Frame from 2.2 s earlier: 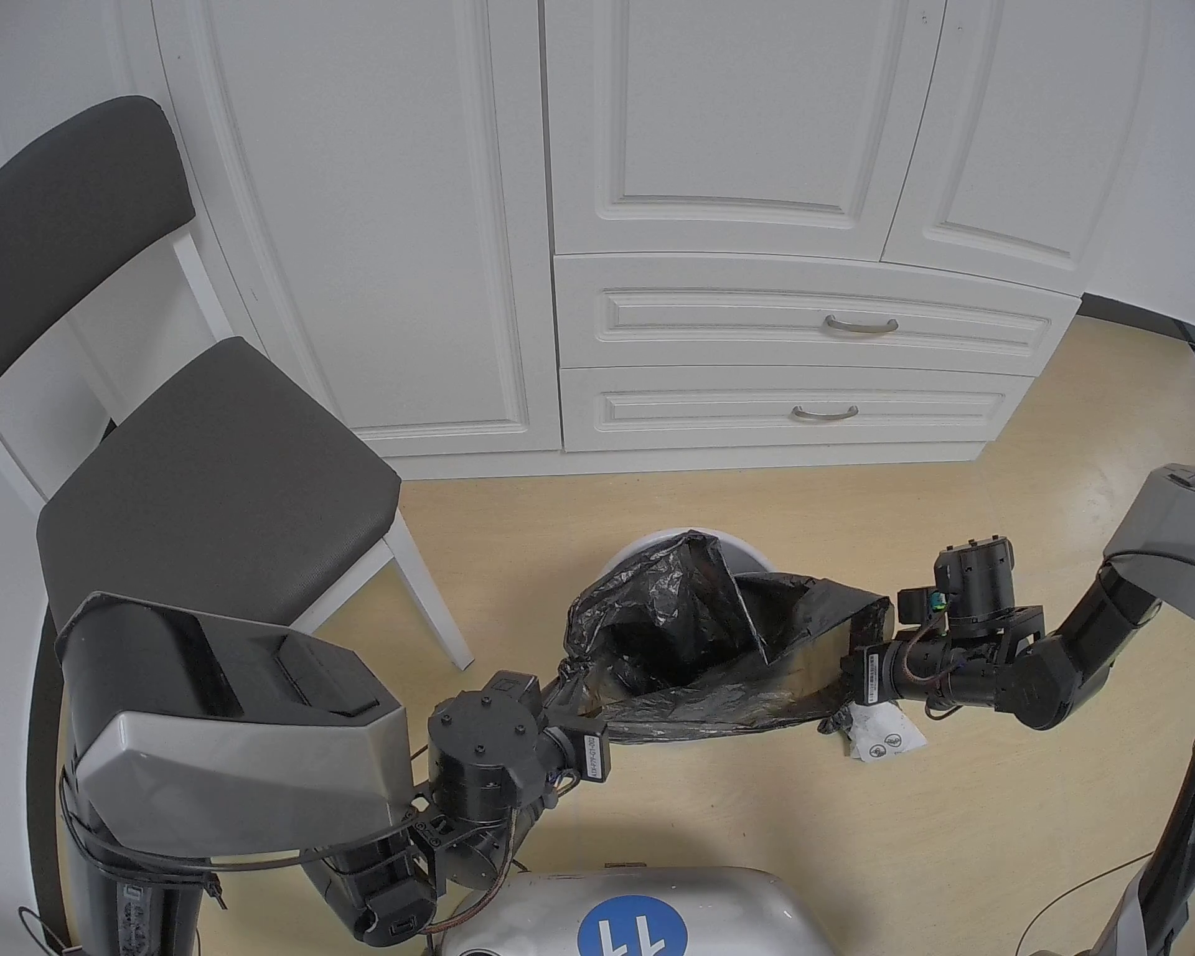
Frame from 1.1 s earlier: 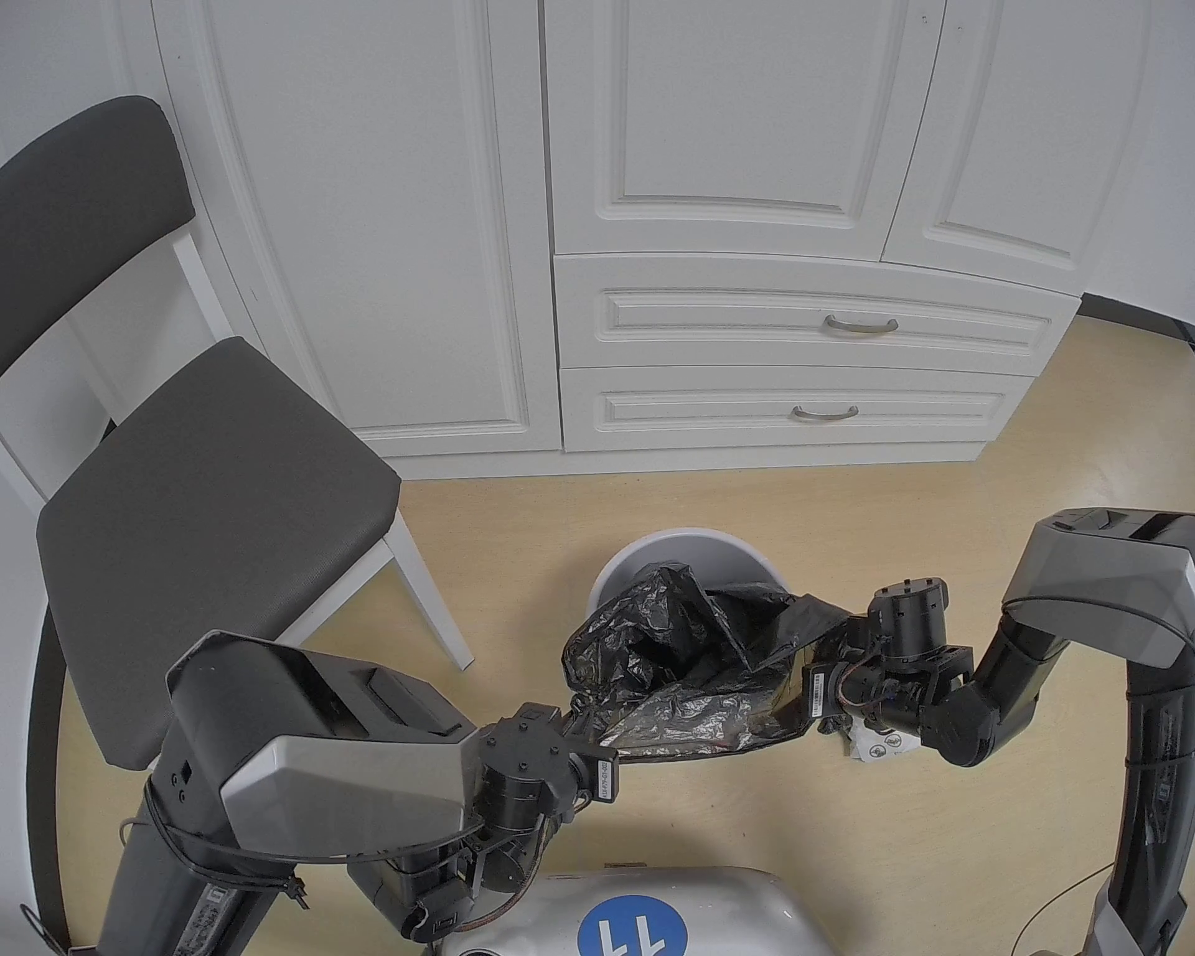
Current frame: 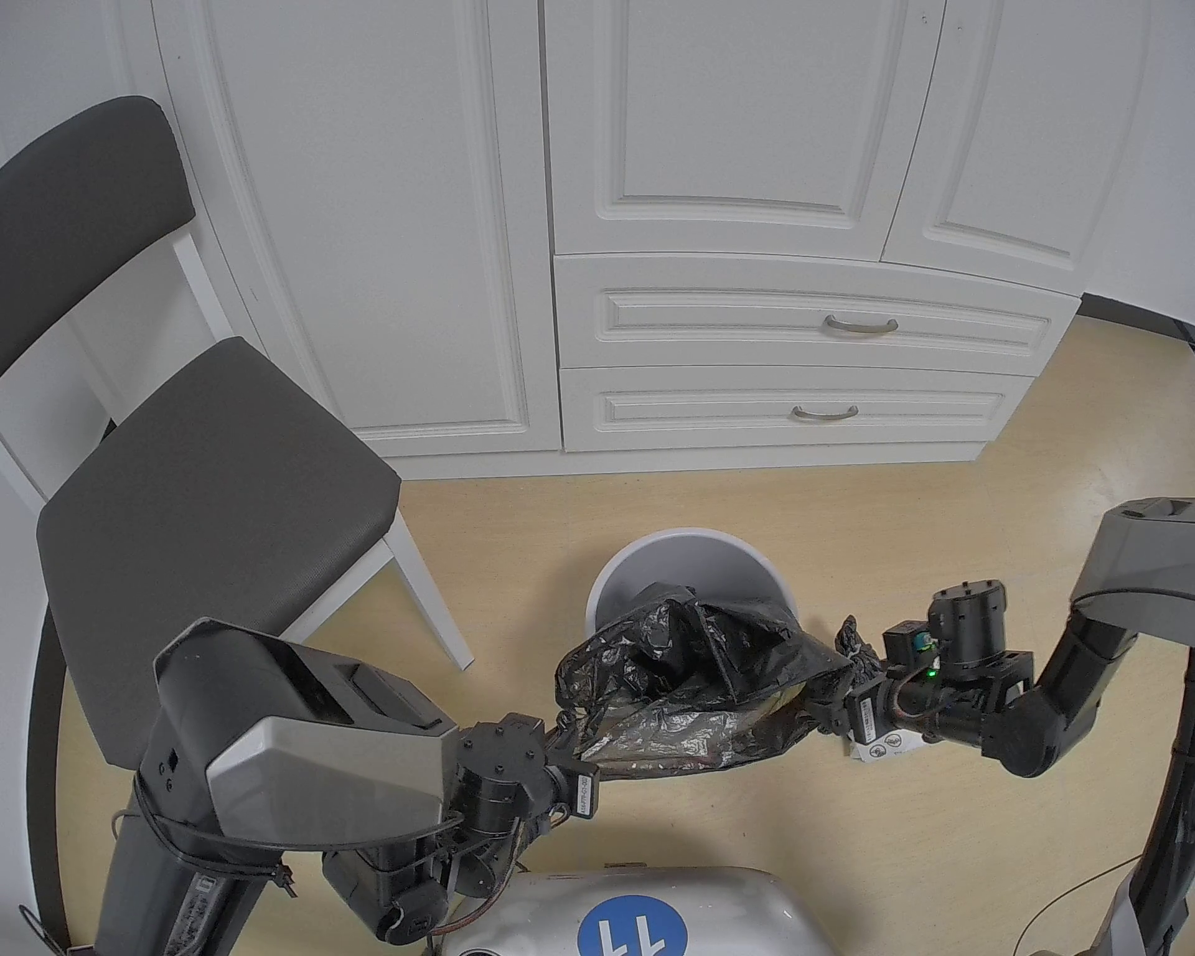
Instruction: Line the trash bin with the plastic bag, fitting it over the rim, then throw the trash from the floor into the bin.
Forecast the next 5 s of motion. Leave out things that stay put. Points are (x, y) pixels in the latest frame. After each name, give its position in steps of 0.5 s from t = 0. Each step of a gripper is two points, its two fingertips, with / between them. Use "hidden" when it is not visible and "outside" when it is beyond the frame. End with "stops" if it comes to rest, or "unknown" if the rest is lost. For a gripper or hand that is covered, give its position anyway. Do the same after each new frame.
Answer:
black plastic bag: (691, 685) (685, 691) (685, 690) (685, 687) (685, 687) (685, 685) (685, 657) (683, 645) stops
robot's left gripper: (566, 734)/(572, 735) (527, 739)/(605, 762) (505, 705)/(603, 751) (530, 649)/(626, 696) (546, 625)/(638, 670) (537, 594)/(630, 630) (493, 564)/(587, 584) (482, 550)/(577, 559) stops
robot's right gripper: (813, 701)/(883, 664) (839, 676)/(911, 634) (834, 694)/(907, 640) (816, 692)/(887, 630) (808, 726)/(876, 661) (798, 668)/(871, 619) (827, 606)/(902, 572) (803, 634)/(876, 608) (832, 594)/(899, 545) (730, 607)/(799, 516) (670, 655)/(737, 575)

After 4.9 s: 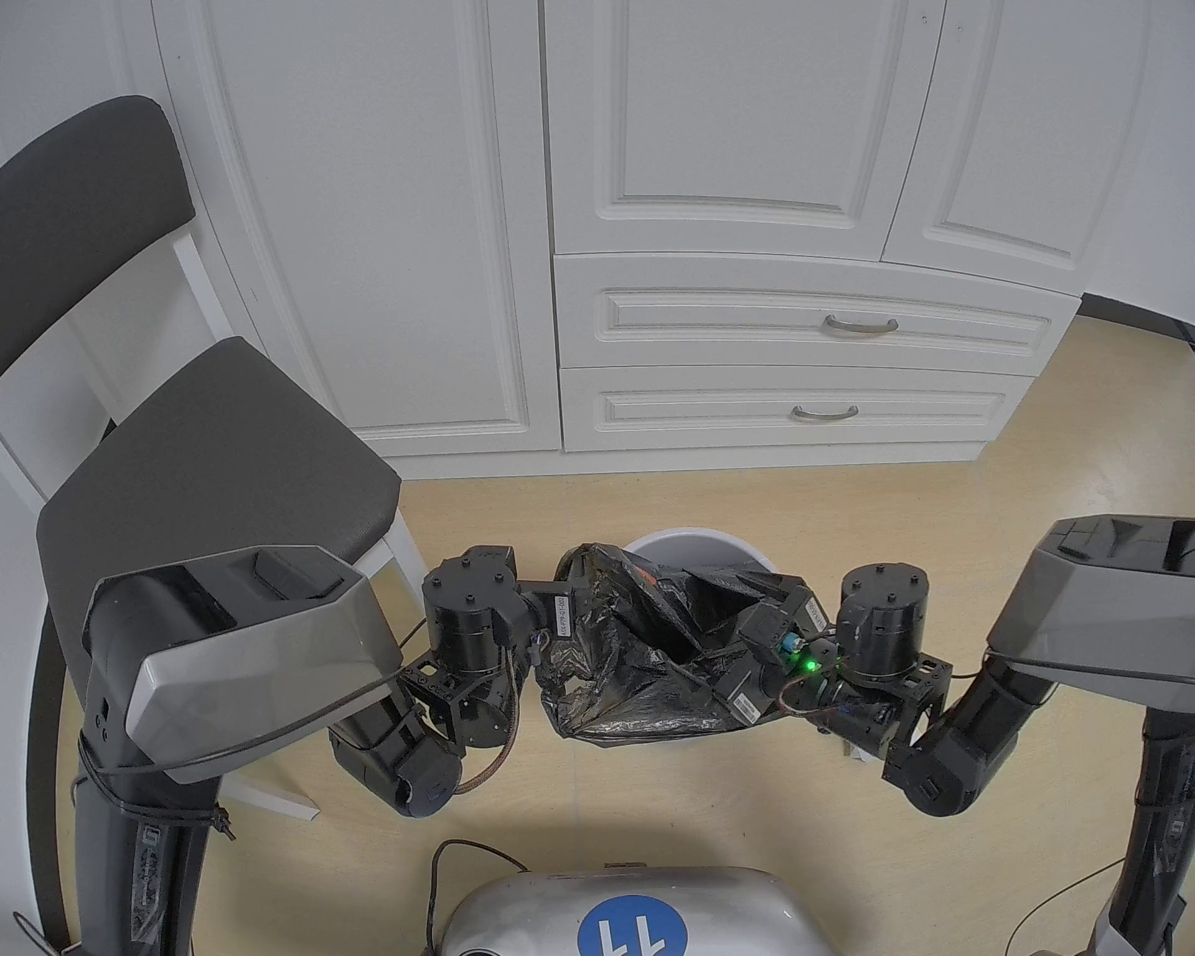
black plastic bag: (674, 646) (672, 648) (672, 631) (674, 616) stops
robot's left gripper: (478, 557)/(577, 561) (486, 568)/(582, 569) (480, 566)/(572, 566) (463, 564)/(553, 561) (458, 556)/(548, 551) (461, 549)/(553, 545) (468, 568)/(564, 569) (487, 594)/(582, 590) (484, 576)/(572, 565) (484, 585)/(567, 573) (473, 576)/(553, 559)
robot's right gripper: (672, 662)/(739, 577) (685, 629)/(753, 559) (677, 545)/(753, 492) (656, 485)/(737, 454) (648, 488)/(727, 471) (653, 456)/(735, 441) (708, 539)/(789, 510) (763, 521)/(844, 504) (763, 544)/(839, 531) (769, 546)/(843, 535) (782, 541)/(853, 533)

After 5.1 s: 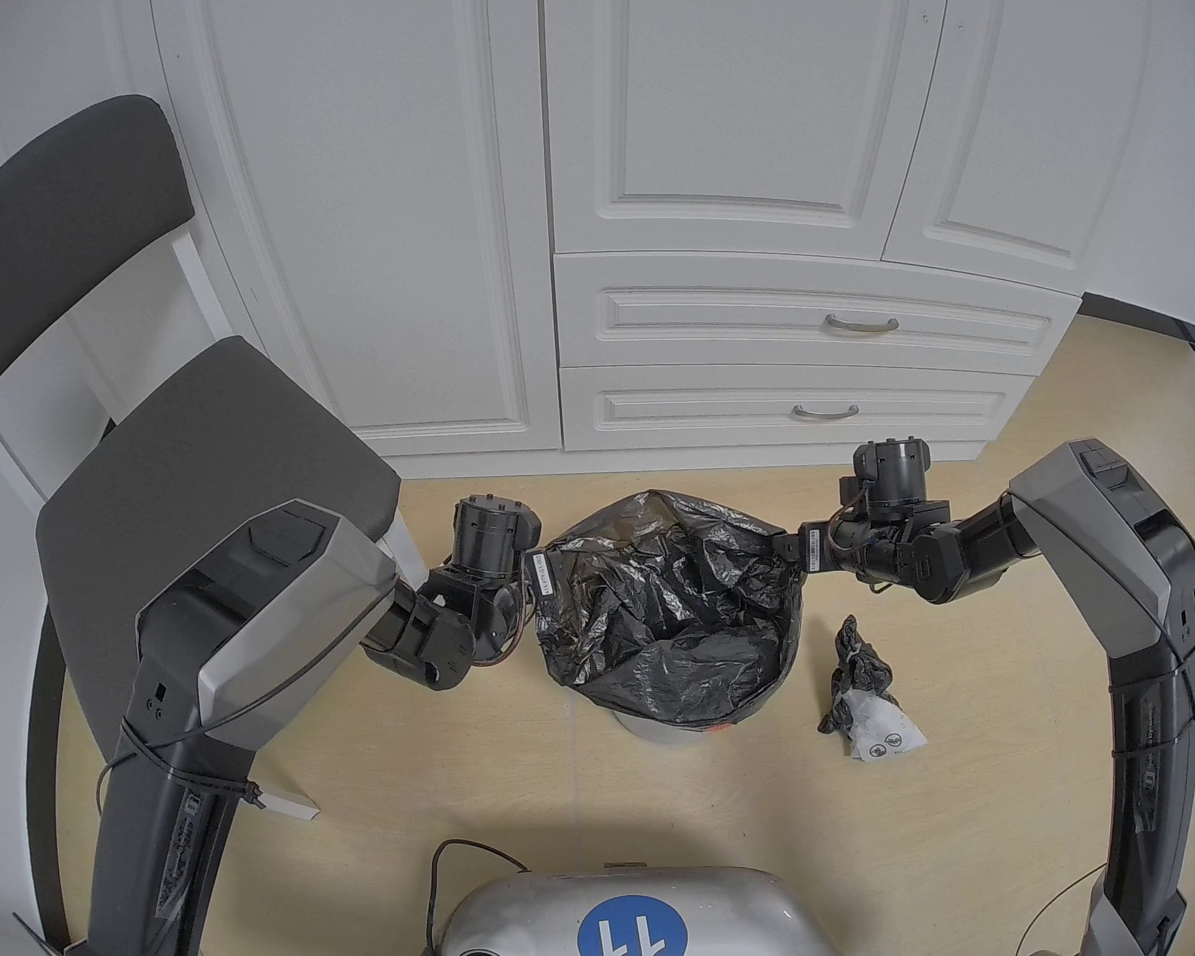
black plastic bag: (672, 609) (672, 599) (678, 616) (683, 624) stops
robot's left gripper: (472, 574)/(552, 557) (474, 563)/(551, 540) (479, 572)/(555, 549) (467, 594)/(545, 577) (464, 583)/(545, 566) (478, 560)/(563, 547) (486, 558)/(575, 558) (484, 559)/(574, 558) (483, 560)/(572, 559) (487, 566)/(577, 566) (468, 572)/(565, 579)
robot's right gripper: (779, 540)/(850, 532) (772, 521)/(842, 520) (798, 536)/(867, 530) (825, 579)/(893, 554) (819, 576)/(888, 545) (802, 598)/(871, 558) (811, 643)/(872, 591) (807, 650)/(865, 602) (794, 649)/(854, 610) (842, 631)/(901, 581) (762, 600)/(834, 546)

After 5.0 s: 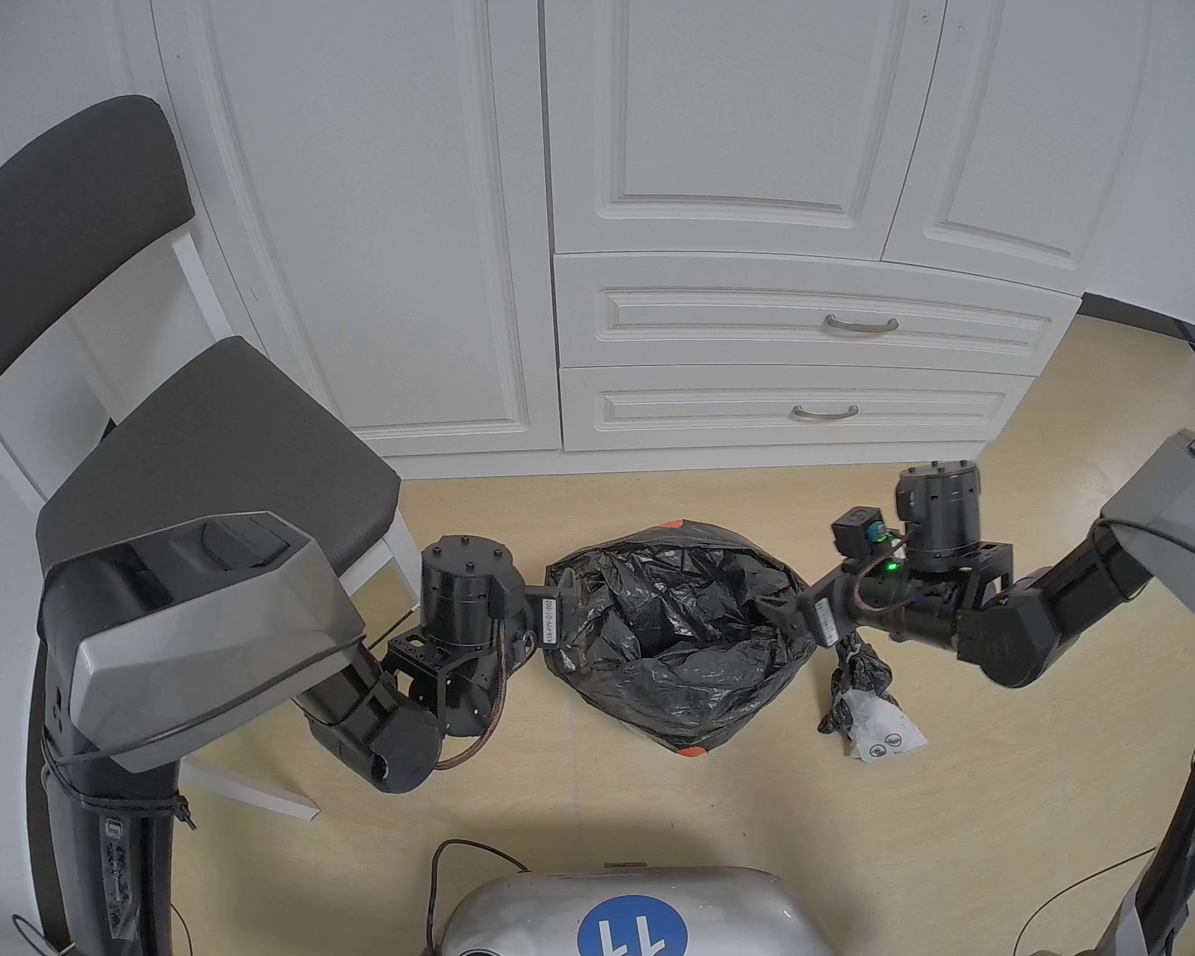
robot's left gripper: (468, 572)/(565, 579) (427, 553)/(529, 559) (421, 555)/(524, 561) (427, 550)/(532, 558) (428, 551)/(534, 558) (425, 551)/(530, 558) (426, 550)/(531, 556) (447, 554)/(552, 568) (491, 545)/(599, 563) (497, 548)/(605, 565) (485, 550)/(594, 566)
robot's right gripper: (762, 600)/(834, 546) (664, 603)/(739, 559) (684, 651)/(688, 649) (697, 705)/(700, 703) (699, 639)/(703, 637) (725, 569)/(729, 568) (756, 533)/(761, 532) (716, 579)/(720, 578) (746, 665)/(750, 662) (764, 676)/(767, 673) (801, 689)/(804, 684)

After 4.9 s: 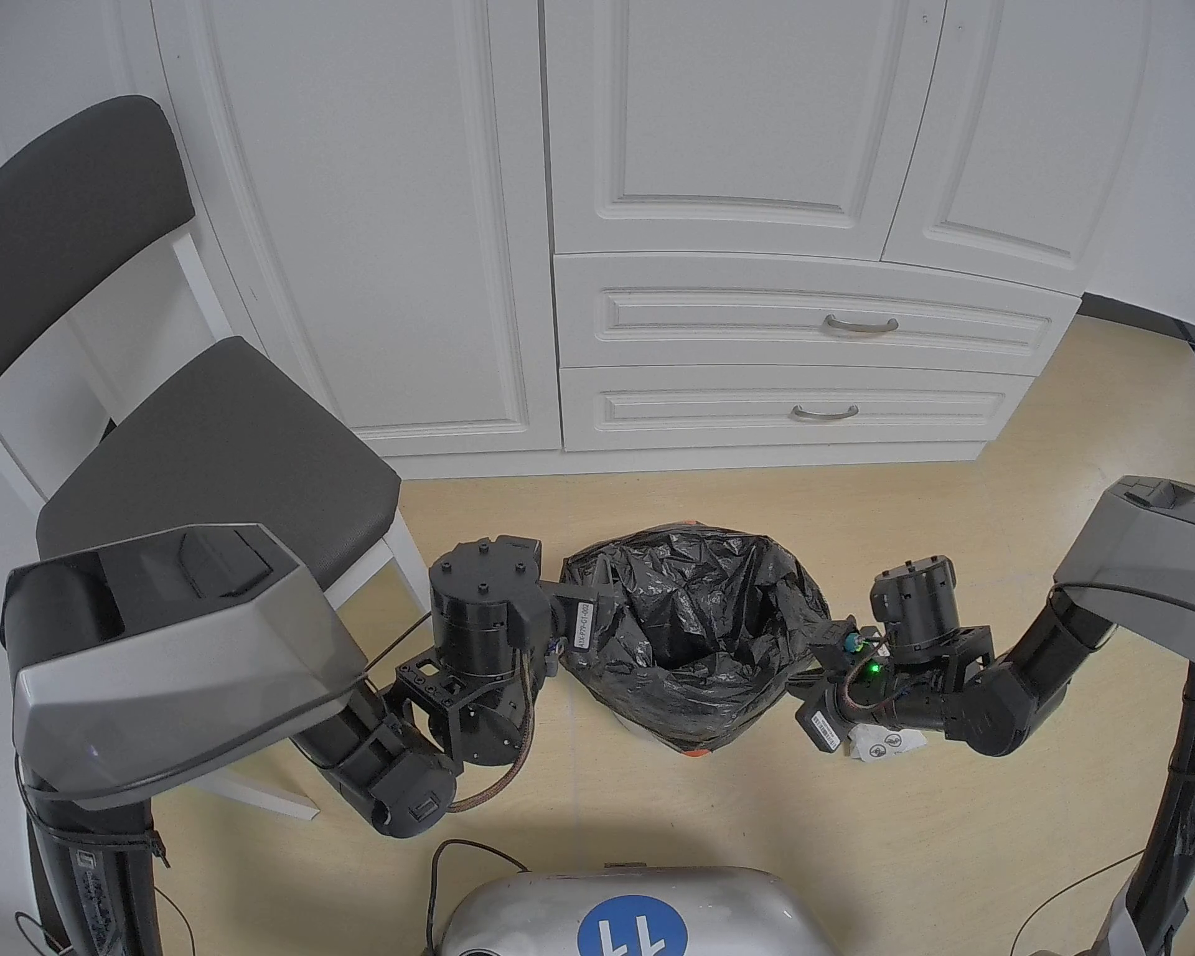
black plastic bag: (695, 633) (695, 633) (695, 633) (691, 614) (691, 612) (691, 612) (691, 600) (691, 596) (691, 597) (691, 592) (696, 587)
light gray trash bin: (689, 637) (689, 637) (689, 637) (693, 624) (693, 622) (693, 622) (697, 610) (698, 607) (698, 607) (701, 602) (703, 597)
robot's left gripper: (489, 549)/(598, 566) (469, 552)/(580, 565) (453, 542)/(565, 552) (452, 529)/(566, 537) stops
robot's right gripper: (790, 685)/(793, 681) (789, 749)/(842, 685) (742, 725)/(793, 666) (756, 683)/(810, 629) (754, 710)/(799, 646) (750, 692)/(800, 635) (779, 652)/(781, 649) (793, 654)/(805, 641) (777, 680)/(824, 623) (760, 667)/(798, 620) (788, 626)/(791, 623)

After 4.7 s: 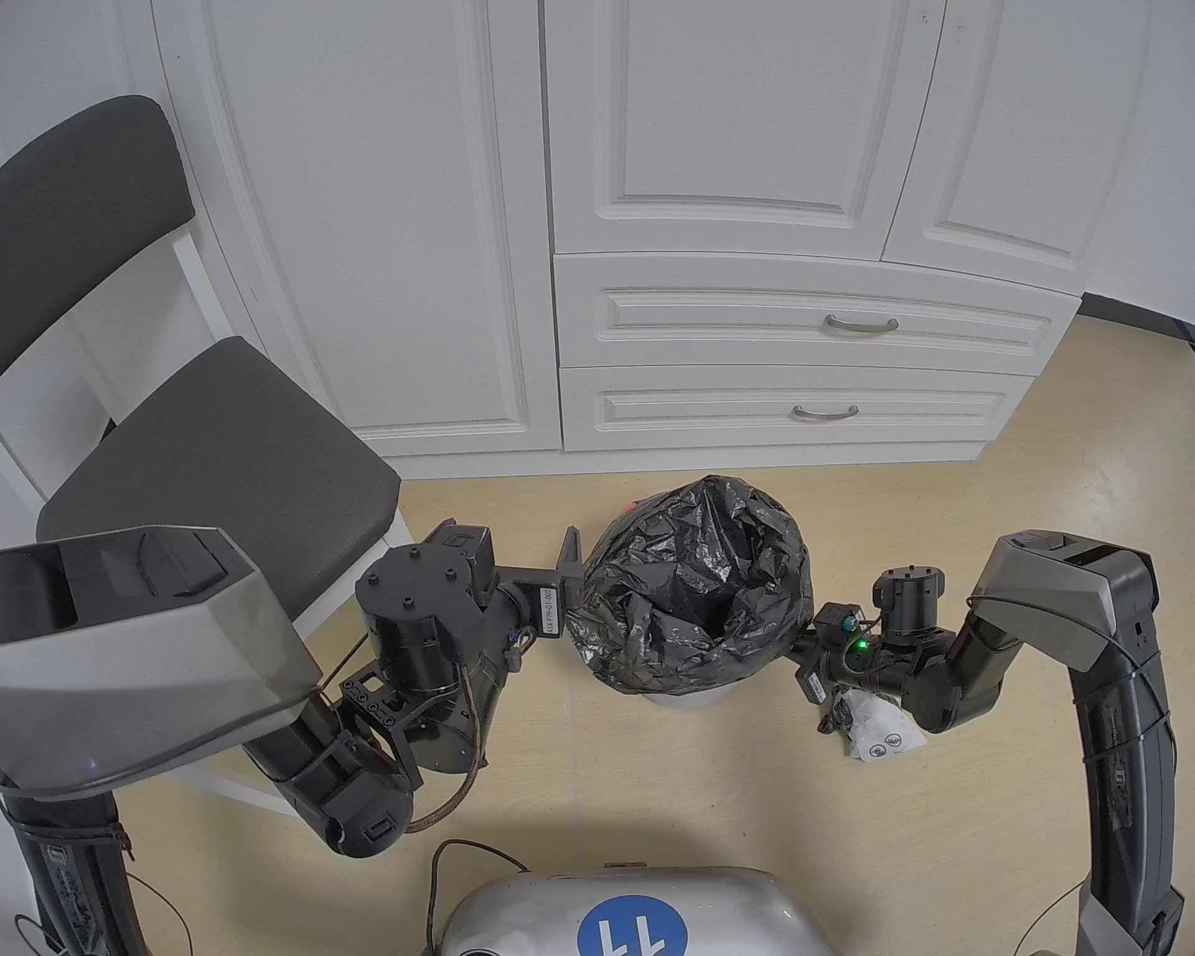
robot's left gripper: (454, 531)/(569, 539) (454, 533)/(569, 541) (456, 538)/(570, 547) (456, 542)/(570, 551) (465, 555)/(576, 568) (539, 521)/(641, 540) (580, 535)/(669, 559) (561, 533)/(648, 554) (545, 516)/(631, 535) (554, 504)/(642, 522) (562, 540)/(648, 561)
robot's right gripper: (779, 645)/(785, 637) (792, 620)/(794, 618) (792, 625)/(794, 623) (797, 624)/(799, 622) (782, 640)/(821, 596) (802, 610)/(848, 559) (803, 596)/(851, 539) (804, 593)/(853, 535) (799, 596)/(847, 538) stops

